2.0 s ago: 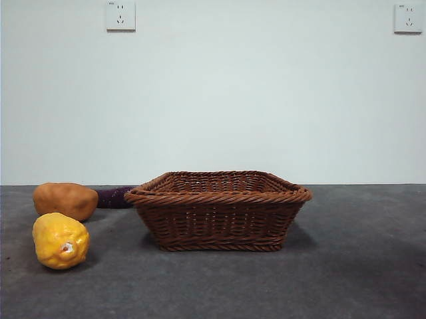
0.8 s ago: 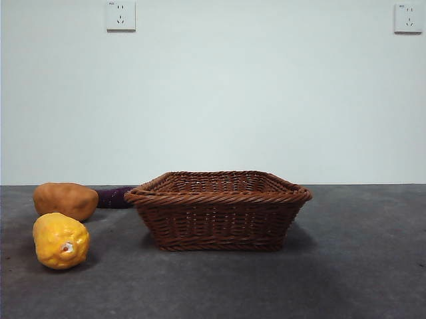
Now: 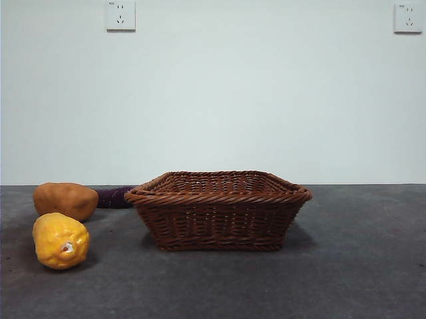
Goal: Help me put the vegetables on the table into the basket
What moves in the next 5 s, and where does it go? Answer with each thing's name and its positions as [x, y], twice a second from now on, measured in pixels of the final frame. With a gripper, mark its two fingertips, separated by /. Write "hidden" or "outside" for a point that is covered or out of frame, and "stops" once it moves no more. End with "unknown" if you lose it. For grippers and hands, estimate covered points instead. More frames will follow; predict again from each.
brown wicker basket: [218, 210] [218, 210] [218, 210] [218, 210] [218, 210] [218, 210] [232, 188] [261, 84] [282, 31] [289, 30] [291, 32]
left gripper: outside outside outside outside outside [28, 11]/[0, 50] [30, 27]/[0, 65] [63, 107]/[6, 144] [86, 176]/[6, 201] [96, 214]/[6, 230] [89, 230]/[27, 235]
right gripper: outside outside [366, 4]/[400, 35] [270, 111]/[316, 133] [252, 179]/[294, 188] [263, 192]/[282, 196] [264, 159]/[276, 160] [286, 53]/[296, 53] outside outside outside

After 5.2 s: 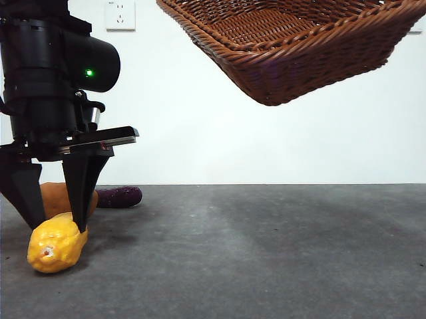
brown wicker basket: [292, 33] [307, 72] [258, 141] [228, 135] [235, 138] [245, 138] [256, 138] [254, 138] [256, 139] [257, 140] [256, 160]
yellow bumpy squash: [57, 243] [79, 93] [102, 5] [224, 91] [251, 123] [258, 127] [267, 129] [269, 129] [272, 132] [274, 134] [270, 149]
brown potato: [65, 203] [65, 203] [65, 203] [65, 203] [65, 203] [65, 203] [65, 203] [65, 203] [68, 202] [72, 192] [97, 89]
left gripper: [83, 232]/[39, 231] [95, 82]/[59, 83] [119, 3]/[80, 3] [237, 72]/[201, 92] [241, 57]/[191, 99] [173, 60]/[111, 104] [85, 122]/[20, 144] [89, 177]/[24, 197] [88, 189]/[38, 207] [93, 187]/[50, 204] [121, 83]/[74, 94]
right gripper: outside [321, 36]/[330, 36] [284, 107]/[294, 107] [266, 102]/[276, 102] [271, 104]/[280, 104] [274, 105]/[284, 104] [277, 104]/[286, 104] [276, 102]/[285, 102] [276, 102]/[285, 102] [277, 103]/[286, 103] [278, 123]/[288, 122]

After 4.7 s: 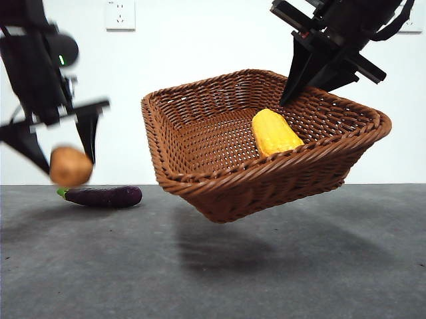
brown wicker basket: [262, 144] [251, 173] [238, 168] [238, 170] [242, 165] [288, 113] [313, 83] [312, 79] [311, 77] [313, 99] [296, 165]
yellow bumpy squash: [277, 137] [263, 159] [252, 150] [253, 152] [258, 147] [306, 96] [333, 66] [333, 63] [332, 62] [331, 80] [307, 145]
brown potato: [71, 166] [120, 27] [182, 130] [185, 159] [194, 153] [241, 98] [269, 66] [270, 62] [269, 61] [269, 78] [247, 145]
purple eggplant: [101, 197] [101, 197] [101, 197] [101, 197] [101, 197] [101, 197] [101, 197] [101, 197] [94, 197] [92, 156] [135, 54]
left gripper: [93, 164]/[51, 175] [146, 17]/[95, 27] [212, 125]/[163, 128] [218, 158]/[156, 157] [150, 50]/[103, 70] [129, 113]/[110, 116] [121, 164]/[118, 156] [126, 196]/[123, 186] [123, 206]/[121, 196] [127, 156]/[125, 149] [181, 50]/[172, 42]
right gripper: [281, 106]/[290, 106] [276, 137]/[285, 136] [269, 133]/[278, 132] [269, 133]/[278, 132] [272, 129]/[282, 128] [313, 76]/[322, 76] [335, 45]/[345, 45] [335, 42]/[345, 42] [334, 41]/[344, 41] [333, 61]/[343, 61] [309, 128]/[319, 128]

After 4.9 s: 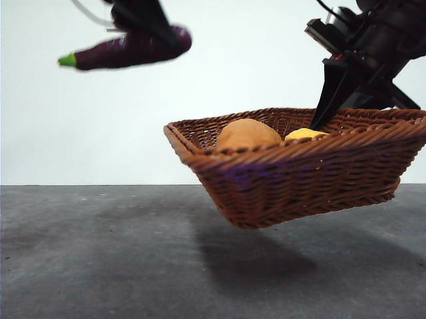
brown wicker basket: [298, 166] [284, 158] [274, 155] [288, 132] [340, 112] [359, 176] [359, 208] stops
yellow bumpy squash: [308, 148] [303, 124] [297, 121] [300, 119] [350, 102] [374, 168] [375, 204] stops
brown potato: [249, 147] [236, 132] [229, 125] [242, 108] [300, 102] [328, 164] [334, 194] stops
purple eggplant: [128, 49] [182, 84] [217, 112] [234, 101] [299, 93] [326, 157] [327, 188] stops
left gripper: [175, 45]/[166, 37] [225, 86]/[215, 80] [255, 113]/[245, 106] [253, 114]/[243, 106] outside outside outside outside outside outside outside
right gripper: [310, 130]/[320, 130] [300, 119]/[310, 119] [291, 113]/[301, 114] [304, 94]/[314, 95] [361, 83]/[370, 84] [385, 154]/[395, 155] [379, 190]/[406, 193] [378, 123]/[417, 133] outside outside outside

